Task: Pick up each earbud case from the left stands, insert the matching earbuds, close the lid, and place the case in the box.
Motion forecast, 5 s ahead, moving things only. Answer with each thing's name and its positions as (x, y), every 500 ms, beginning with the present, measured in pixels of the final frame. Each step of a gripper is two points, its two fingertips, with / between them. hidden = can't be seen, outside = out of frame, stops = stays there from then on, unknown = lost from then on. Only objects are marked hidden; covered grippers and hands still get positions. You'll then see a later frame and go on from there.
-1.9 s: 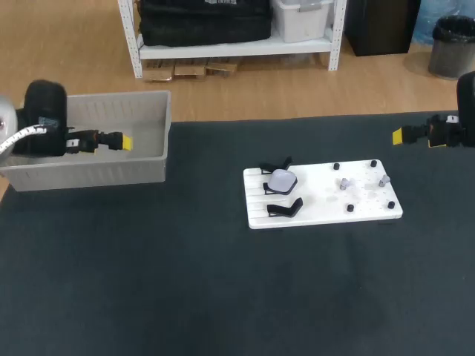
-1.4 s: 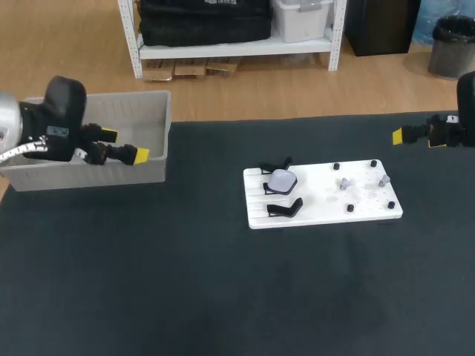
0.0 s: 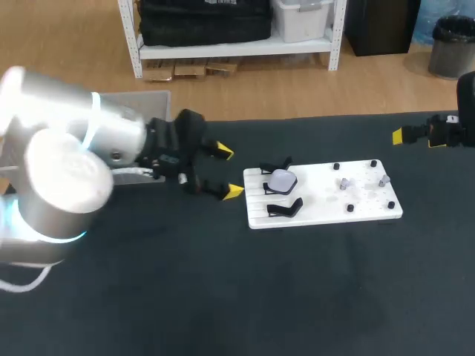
lavender earbud case: (282, 180) (282, 180) (282, 180) (282, 180) (282, 180) (282, 180) (282, 180) (281, 179) (282, 175) (283, 154) (299, 139)
robot's left gripper: (231, 156)/(239, 190) (250, 159)/(259, 191) (262, 165)/(267, 196) (267, 170)/(270, 192) (276, 171)/(278, 190) (280, 175)/(282, 190) (281, 177)/(283, 190) (281, 181)/(282, 188) (282, 179)/(283, 187) (282, 156)/(283, 163) (300, 141)/(302, 149)
robot's right gripper: (396, 142)/(429, 144) (396, 142)/(429, 144) (396, 142)/(429, 144) (396, 142)/(429, 144) (396, 142)/(429, 144) (396, 142)/(429, 144) (396, 142)/(429, 144) (396, 142)/(429, 144) (396, 142)/(429, 144) (388, 146)/(421, 146) (340, 162)/(372, 160)

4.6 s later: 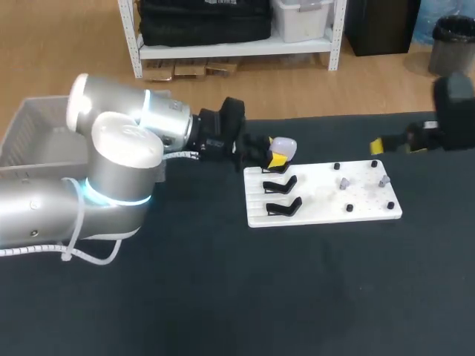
lavender earbud case: (283, 149) (303, 140) (319, 147) (321, 148) (319, 146) (307, 140) (304, 137) (301, 135) (298, 133) stops
robot's left gripper: (283, 151)/(285, 159) (305, 142)/(307, 150) (321, 149)/(322, 158) (322, 152)/(323, 160) (321, 152)/(321, 161) (308, 143)/(308, 151) (307, 141)/(308, 149) (303, 137)/(304, 146) stops
robot's right gripper: (373, 152)/(406, 150) (337, 163)/(369, 161) (330, 161)/(362, 160) (332, 155)/(364, 155) (344, 145)/(376, 140) (385, 160)/(417, 147) (385, 166)/(418, 150) (387, 177)/(421, 163) (382, 183)/(412, 168) (378, 186)/(407, 171) (379, 188)/(398, 179)

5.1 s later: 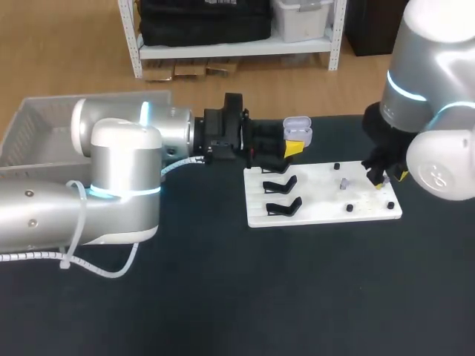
lavender earbud: (384, 180) (384, 180) hidden hidden hidden hidden hidden (373, 157) (346, 147) (326, 136) (306, 124)
robot's right gripper: (378, 188)/(396, 179) (380, 188)/(395, 181) (383, 187)/(393, 182) (382, 187)/(391, 183) (384, 188)/(391, 185) (388, 163)/(395, 160) (395, 159)/(402, 155) (369, 165)/(378, 164) (345, 152)/(354, 154) (321, 143)/(330, 144) (300, 125)/(309, 126)

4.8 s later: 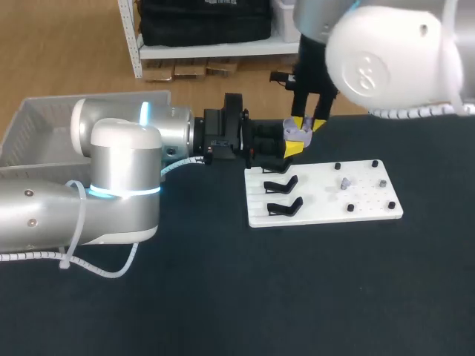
robot's right gripper: (305, 128)/(314, 129) (300, 124)/(309, 125) (304, 129)/(313, 130) (304, 134)/(312, 134) (304, 136)/(312, 136) (299, 127)/(319, 129) (324, 144)/(353, 150) (338, 166)/(378, 179) (330, 174)/(376, 188) (333, 178)/(378, 193) (328, 185)/(371, 195)

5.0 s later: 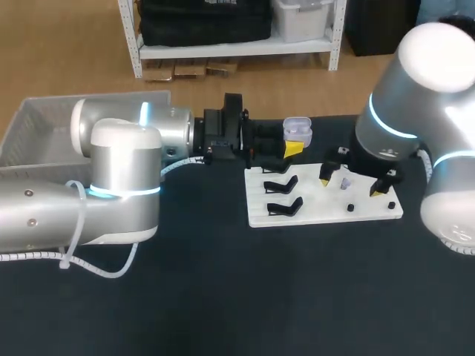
lavender earbud: (346, 183) (346, 183) (346, 183) (347, 179) (348, 173) (349, 167) (334, 153) (316, 138) (299, 126) (297, 127) (296, 129)
robot's right gripper: (328, 185)/(371, 195) (340, 185)/(359, 188) (340, 187)/(355, 189) (342, 187)/(352, 189) (343, 186)/(350, 187) (348, 174)/(355, 174) (328, 145)/(335, 142) (308, 132)/(315, 129) (295, 128)/(301, 124) (292, 128)/(298, 125) (291, 131)/(297, 128)

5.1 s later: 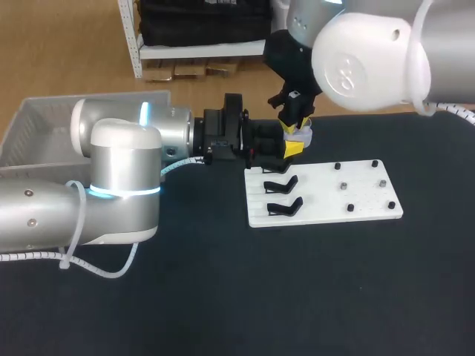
lavender earbud case: (298, 133) (298, 133) (298, 134) (298, 133) (298, 133) (298, 134) (297, 136) (292, 137) (285, 140) (271, 150) (267, 145)
robot's left gripper: (300, 137)/(302, 145) (300, 137)/(301, 145) (301, 138)/(302, 146) (300, 137)/(302, 145) (300, 137)/(302, 145) (300, 137)/(302, 145) (300, 137)/(302, 145) (300, 137)/(302, 145) (286, 140)/(288, 148) (272, 157)/(273, 165) (255, 139)/(257, 147)
robot's right gripper: (290, 132)/(297, 128) (286, 133)/(296, 128) (288, 133)/(299, 126) (288, 104)/(305, 97) (298, 116)/(314, 112) (300, 122)/(317, 117) (319, 115)/(340, 114) (341, 142)/(374, 144) (343, 144)/(384, 149) stops

